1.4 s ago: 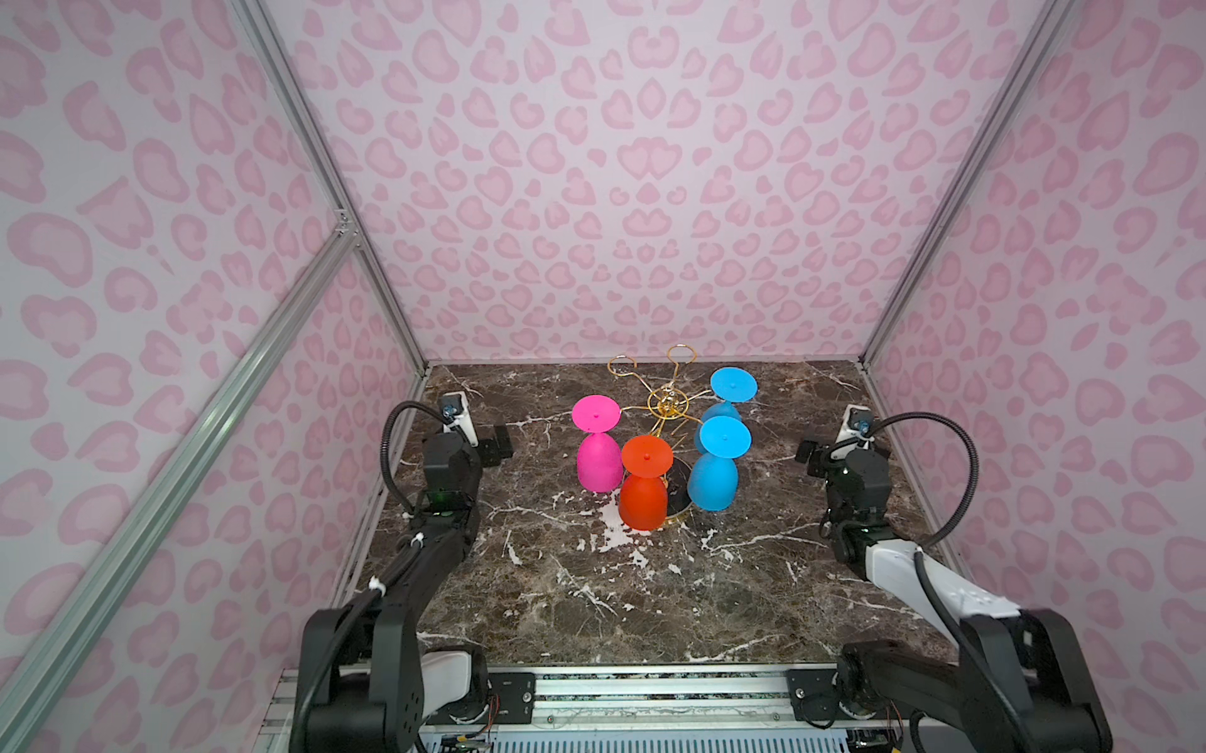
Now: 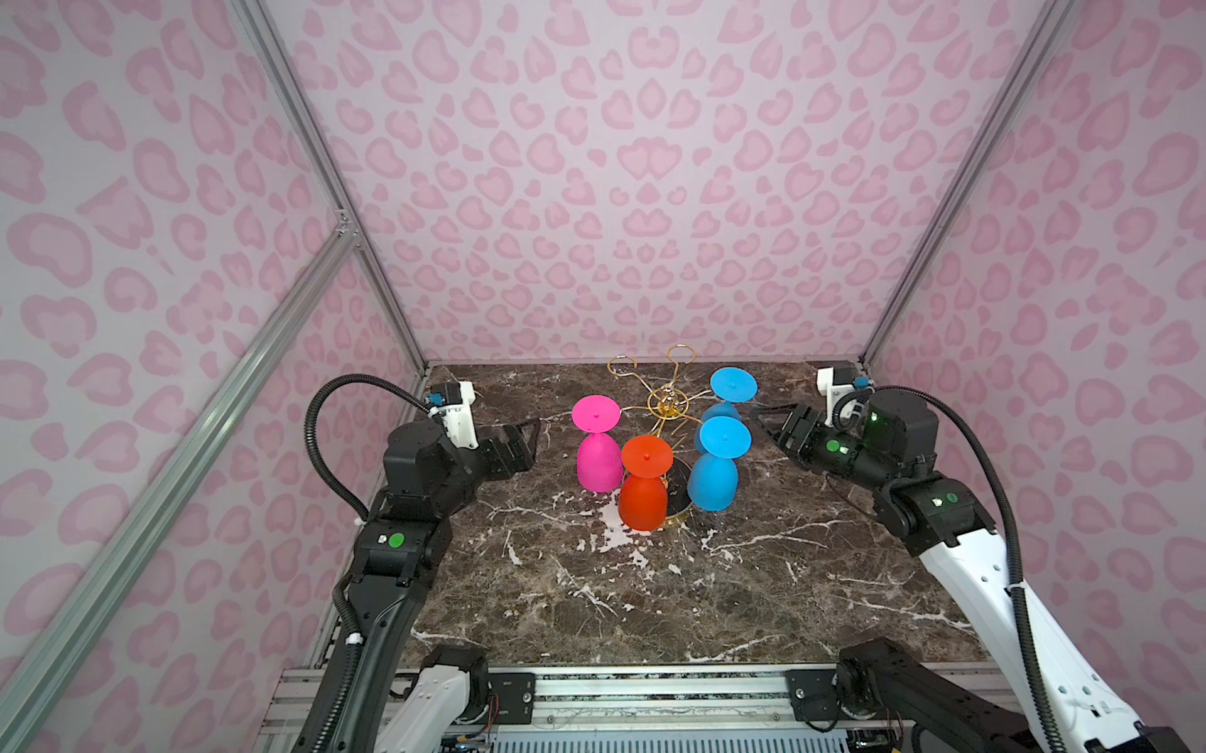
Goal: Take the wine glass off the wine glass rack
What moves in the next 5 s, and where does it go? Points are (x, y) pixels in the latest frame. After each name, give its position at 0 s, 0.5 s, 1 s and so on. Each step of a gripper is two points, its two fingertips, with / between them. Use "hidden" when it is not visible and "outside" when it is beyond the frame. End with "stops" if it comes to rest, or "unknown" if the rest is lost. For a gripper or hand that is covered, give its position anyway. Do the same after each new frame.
blue plastic wine glass: (718, 467) (718, 467) (717, 467) (714, 465) (712, 460) (712, 456) (712, 451) (707, 448) (701, 448) (700, 454) (707, 476)
robot's left gripper: (494, 428)/(538, 422) (510, 433)/(552, 429) (512, 435)/(554, 430) stops
robot's right gripper: (751, 412)/(764, 425) (747, 425)/(754, 434) (745, 429)/(746, 432) (743, 434)/(743, 434) (740, 430)/(740, 430) (738, 428)/(738, 428) (736, 422)/(736, 422) (733, 418)/(733, 418) (725, 417)/(725, 417) (726, 423)/(726, 423) (731, 445)/(731, 445)

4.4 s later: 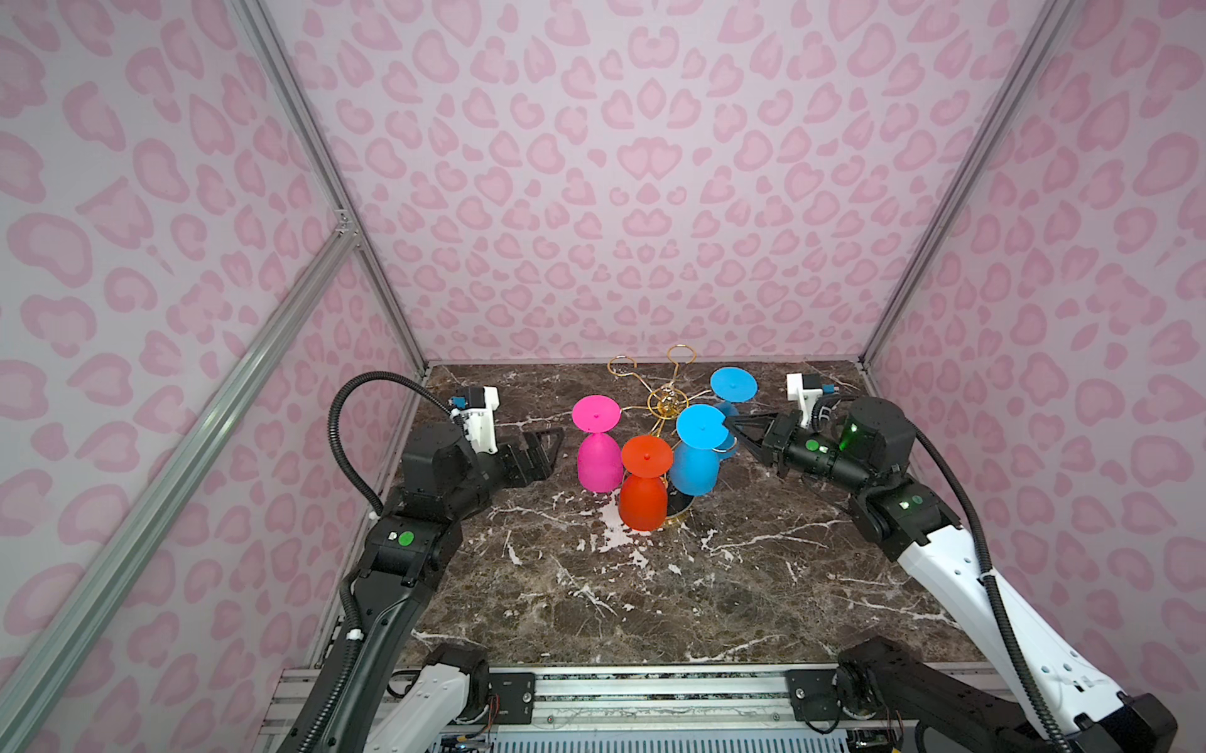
blue plastic wine glass: (699, 450) (706, 471) (728, 487) (761, 470) (767, 439) (758, 414) (752, 403) stops
robot's left gripper: (521, 438)/(561, 432) (521, 440)/(561, 433) (533, 445)/(564, 427) (596, 453)/(623, 431) (669, 444)/(693, 414) (717, 451)/(739, 420) (737, 453)/(754, 427) (747, 451)/(759, 433) (753, 444)/(759, 435) stops
robot's right gripper: (726, 421)/(726, 421) (728, 441)/(728, 441) (753, 466)/(753, 466) (790, 465)/(790, 465) (799, 469)/(799, 468) (789, 470)/(790, 470) (778, 467)/(778, 467) (777, 458)/(777, 458) (776, 461)/(776, 461) (774, 462)/(774, 461) (762, 497)/(786, 433)

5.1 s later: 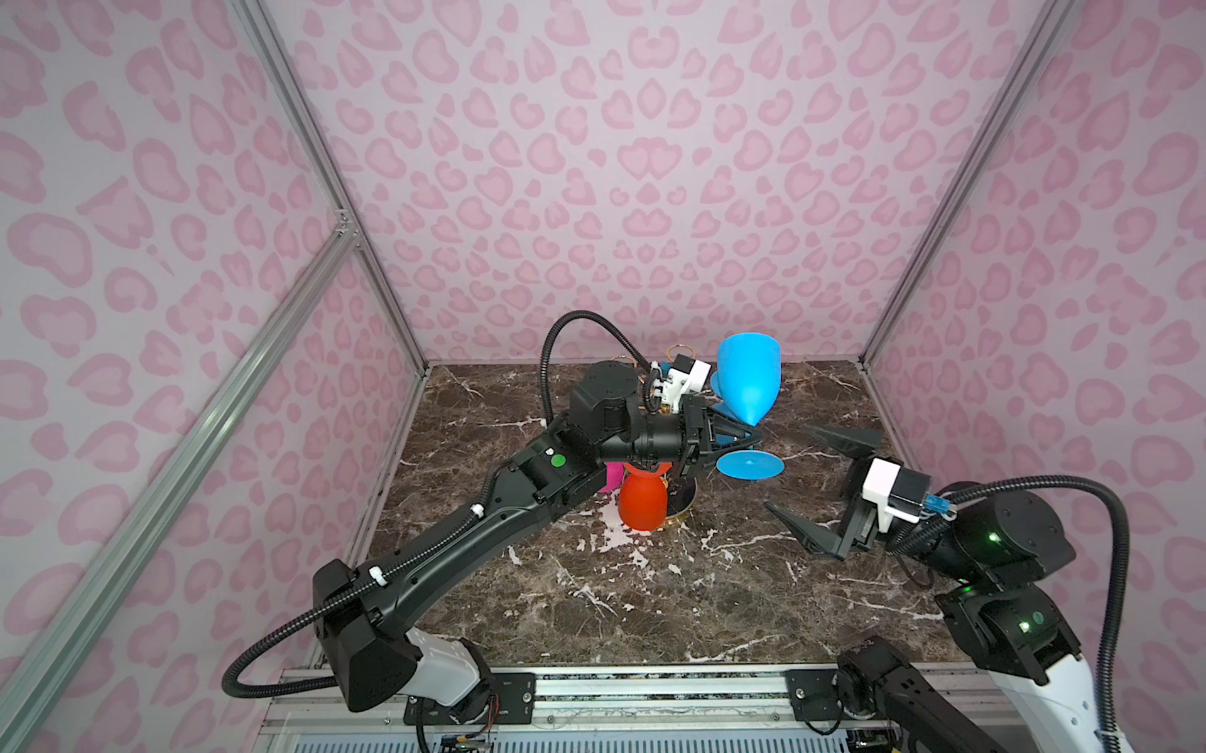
blue plastic wine glass: (750, 395) (696, 368) (665, 369) (673, 389) (678, 407) (680, 412) (750, 372) (838, 382) (828, 434) (813, 437) (810, 441)
robot's left gripper: (759, 439)/(761, 436) (709, 412)/(711, 411) (653, 403)/(656, 405) (636, 410)/(640, 414) (638, 418)/(641, 422) (641, 420)/(644, 426) (603, 396)/(641, 448) (571, 406)/(620, 453) (565, 419)/(615, 464) (560, 427)/(611, 470) (558, 432)/(609, 474)
robot's right gripper: (768, 501)/(800, 428) (880, 378)/(935, 342) (780, 341)/(806, 343) (744, 362)/(756, 372) (722, 394)/(728, 399) (725, 406)/(725, 406) (778, 379)/(778, 379) (894, 372)/(894, 372) (863, 424)/(863, 424) (840, 421)/(840, 421) (838, 421)/(838, 421)

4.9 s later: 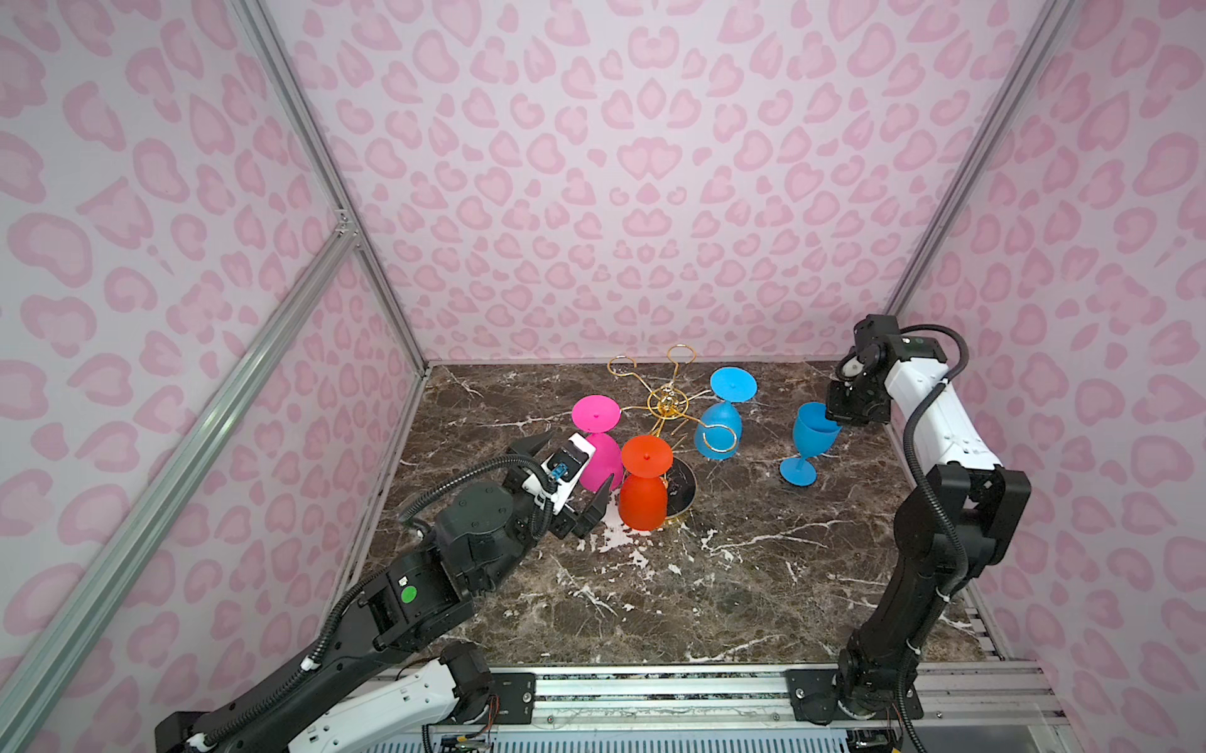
blue plastic wine glass: (810, 441) (801, 437) (783, 428) (772, 422) stops
robot's left gripper: (558, 431)/(609, 473) (558, 433)/(609, 475) (558, 434)/(610, 476) (560, 439)/(611, 480) (562, 439)/(612, 482) (550, 434)/(605, 472) (555, 456)/(607, 471) (590, 478)/(633, 477) (611, 469)/(630, 454) (624, 463)/(632, 456) (630, 462)/(634, 459)
robot's right gripper: (838, 421)/(838, 421) (836, 422)/(836, 422) (810, 412)/(810, 412) (795, 405)/(800, 406) (792, 396)/(810, 398) (815, 377)/(836, 381) (804, 416)/(823, 420) (780, 450)/(798, 453) stops

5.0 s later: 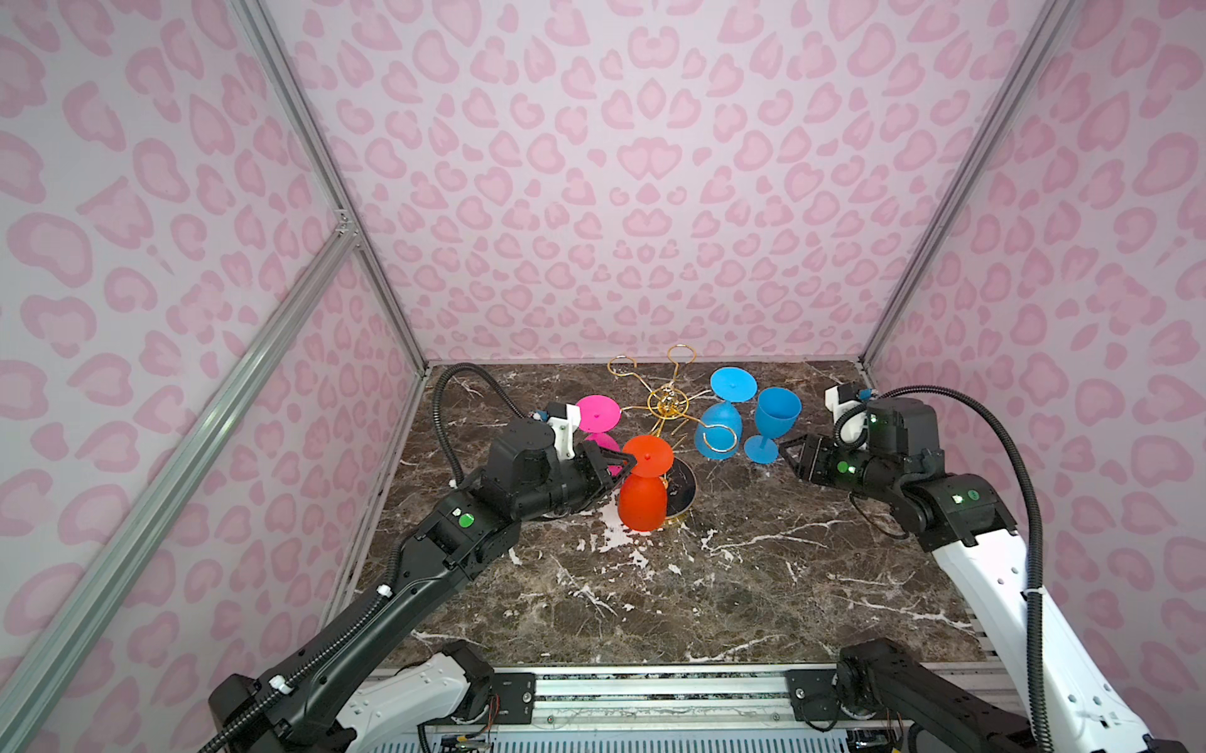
red-orange plastic wine glass: (644, 484) (641, 473) (635, 469) (632, 465) stops
robot's left gripper: (630, 462)/(634, 459) (634, 456)/(634, 455) (626, 451)/(626, 450) (621, 445)/(622, 444) (625, 442)/(625, 441) (625, 433)/(625, 432) stops

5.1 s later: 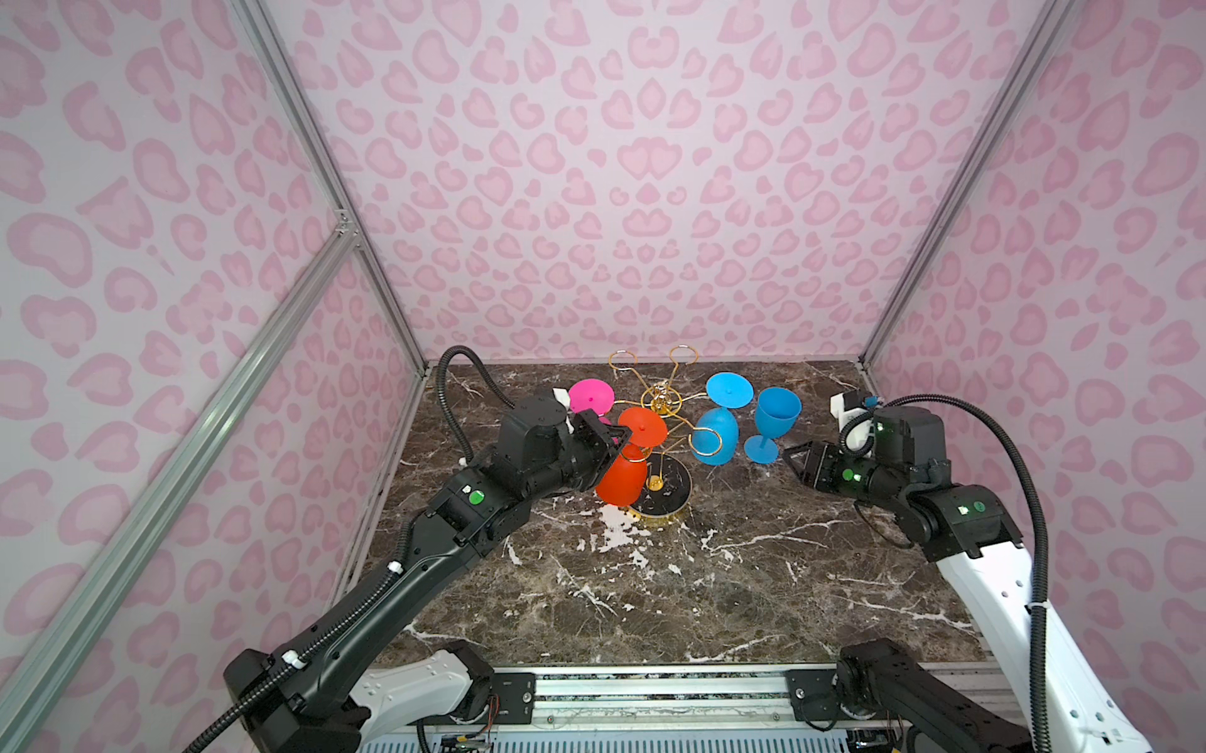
red-orange plastic wine glass: (629, 457) (624, 456) (610, 457) (593, 444) (575, 431) (568, 373) (626, 366) (646, 366) (652, 365) stops
robot's left gripper: (627, 430)/(628, 429) (619, 430)/(619, 429) (606, 432)/(607, 432) (594, 445)/(594, 444) (572, 432)/(573, 432) (579, 409)/(580, 410) (637, 437)/(638, 438) (647, 441)/(648, 442) (653, 441)/(654, 442) (656, 442)/(657, 444) (618, 406)/(649, 448)
robot's right gripper: (784, 452)/(801, 456) (785, 453)/(802, 457) (785, 453)/(803, 457) (786, 448)/(803, 452) (800, 410)/(816, 414) (784, 344)/(793, 348) (691, 365)/(700, 364) (661, 408)/(670, 406) (657, 412)/(664, 410) (654, 415)/(655, 414) (673, 412)/(674, 411)

